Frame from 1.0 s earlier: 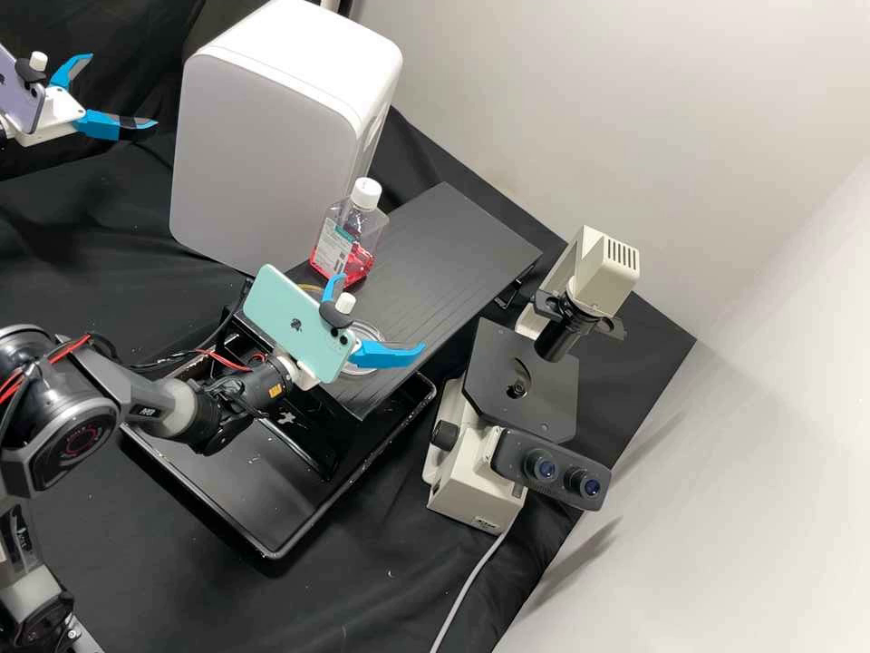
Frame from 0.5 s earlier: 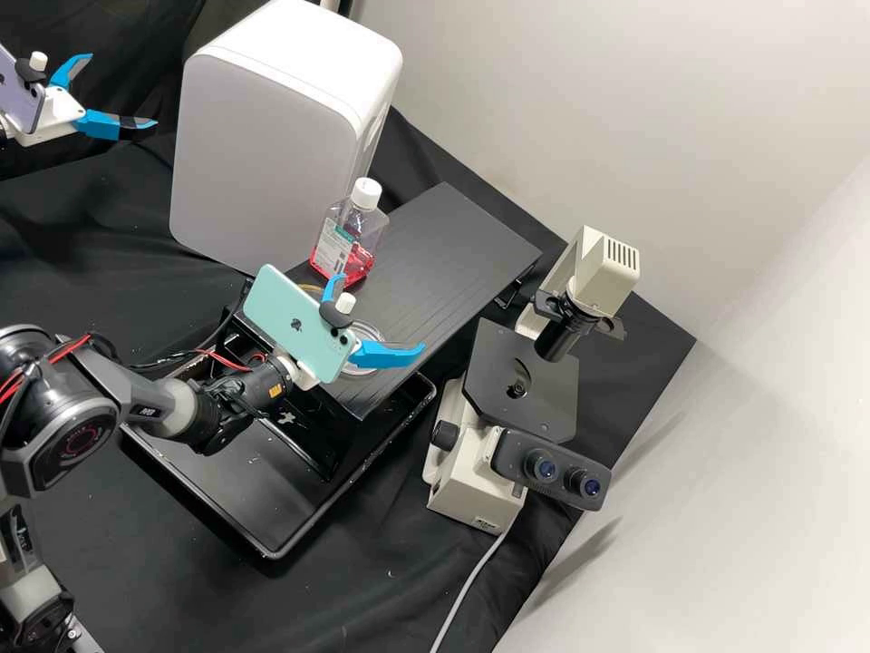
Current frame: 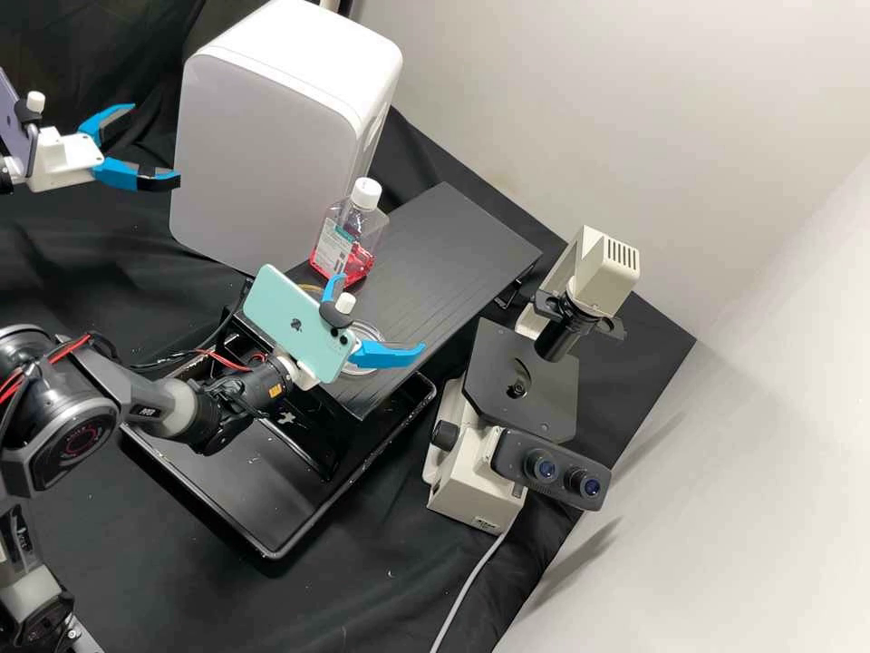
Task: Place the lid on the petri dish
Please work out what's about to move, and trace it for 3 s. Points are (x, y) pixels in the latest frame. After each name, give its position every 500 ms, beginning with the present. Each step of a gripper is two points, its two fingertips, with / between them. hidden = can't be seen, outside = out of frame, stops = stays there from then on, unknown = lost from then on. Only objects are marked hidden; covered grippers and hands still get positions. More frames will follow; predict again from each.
left gripper: (136, 105)/(181, 180) (143, 171)/(165, 247) (145, 221)/(137, 306) (147, 240)/(129, 326) (148, 247)/(129, 330) (150, 278)/(129, 362) (152, 287)/(122, 371)

